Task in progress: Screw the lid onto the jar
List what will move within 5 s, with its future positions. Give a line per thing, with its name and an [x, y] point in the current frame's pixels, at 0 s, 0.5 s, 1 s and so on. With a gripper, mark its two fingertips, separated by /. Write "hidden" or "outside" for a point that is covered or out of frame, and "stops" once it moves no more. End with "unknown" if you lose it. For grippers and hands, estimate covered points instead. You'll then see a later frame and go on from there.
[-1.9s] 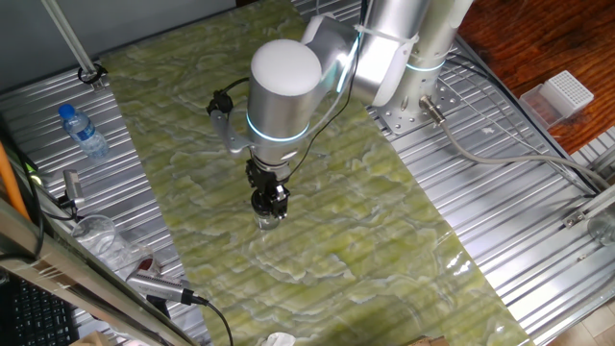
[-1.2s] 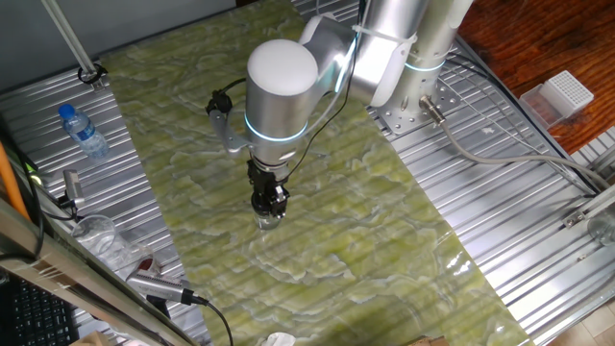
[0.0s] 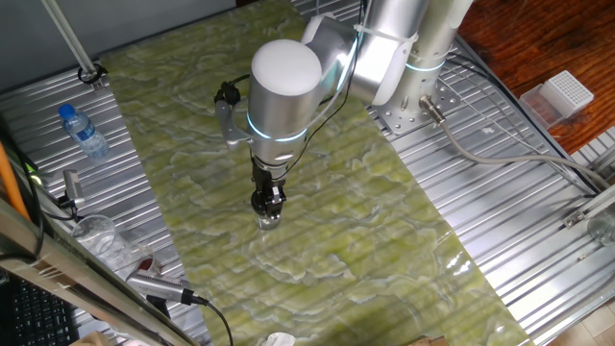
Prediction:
gripper: [269, 213]/[261, 190] [267, 213]/[262, 189] [269, 213]/[262, 189] [269, 213]/[262, 190] [268, 212]/[263, 188] [271, 213]/[261, 185] [278, 214]/[256, 179] [279, 212]/[255, 182] [279, 209]/[256, 186] [281, 208]/[254, 187] [283, 206]/[253, 189]

